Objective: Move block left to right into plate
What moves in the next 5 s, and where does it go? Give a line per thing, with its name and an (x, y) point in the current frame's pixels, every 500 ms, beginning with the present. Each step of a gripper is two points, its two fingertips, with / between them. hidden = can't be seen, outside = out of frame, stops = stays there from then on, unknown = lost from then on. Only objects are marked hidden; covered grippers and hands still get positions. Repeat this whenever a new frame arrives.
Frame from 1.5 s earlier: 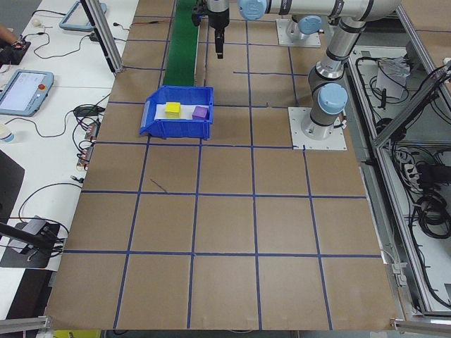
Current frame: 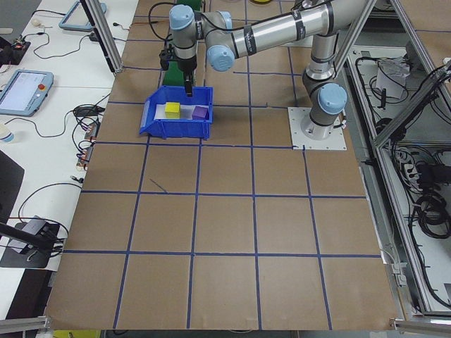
purple block: (200, 113) (200, 113) (200, 113) (196, 110) (190, 105) (185, 96) (182, 81) (179, 68) (179, 70) (178, 70) (179, 65)
black gripper: (190, 96)/(190, 92) (191, 106)/(192, 101) (192, 116)/(194, 110) (189, 113)/(191, 107) (184, 108)/(187, 101) (180, 98)/(184, 92) (177, 83)/(181, 77) (174, 70)/(179, 64) (173, 73)/(178, 65) (169, 79)/(174, 69) (162, 90)/(167, 80)

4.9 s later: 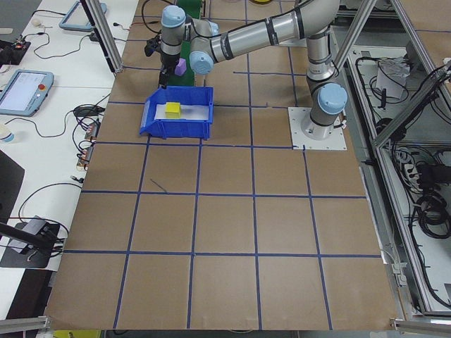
purple block: (179, 66) (179, 62) (179, 57) (180, 53) (180, 49) (180, 46) hidden hidden hidden hidden hidden
yellow block: (173, 110) (173, 110) (173, 110) (173, 110) (173, 110) (174, 104) (176, 87) (179, 71) (179, 66) (177, 67) (176, 69)
black gripper: (162, 88)/(167, 78) (162, 99)/(167, 89) (163, 109)/(167, 100) (163, 117)/(167, 108) (165, 115)/(168, 108) (167, 108)/(170, 101) (169, 90)/(172, 84) (172, 73)/(175, 67) (172, 67)/(175, 62) (170, 69)/(174, 64) (169, 71)/(172, 66)

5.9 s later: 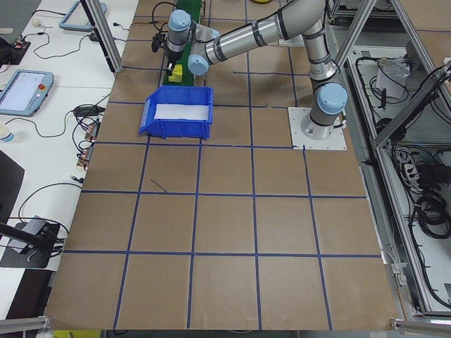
yellow block: (175, 73) (175, 73) (175, 73) (176, 73) (176, 73) (177, 73) (179, 72) (182, 72) (184, 69) (184, 64) (185, 60)
black gripper: (168, 75)/(172, 69) (168, 75)/(172, 69) (168, 76)/(172, 70) (169, 76)/(172, 70) (169, 75)/(173, 69) (170, 75)/(173, 69) (172, 74)/(175, 68) (177, 74)/(178, 66) (187, 69)/(187, 61) (199, 63)/(200, 56) (211, 59)/(212, 53)

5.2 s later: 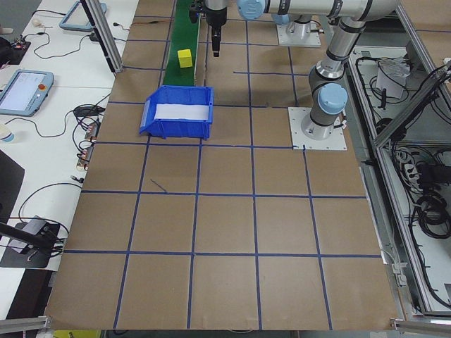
yellow block: (185, 58) (185, 54) (186, 50) (186, 46) (187, 42) (187, 38) (188, 35) (188, 31) (189, 28) (189, 24) (190, 20)

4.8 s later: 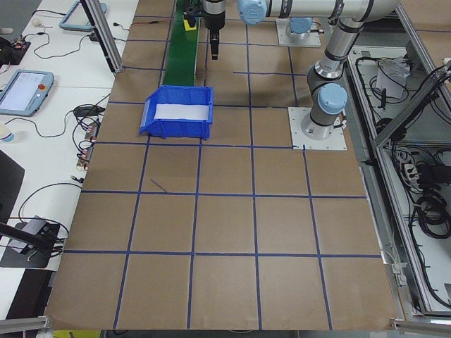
yellow block: (190, 23) (190, 17) (190, 11) (191, 6) hidden hidden hidden hidden hidden hidden hidden

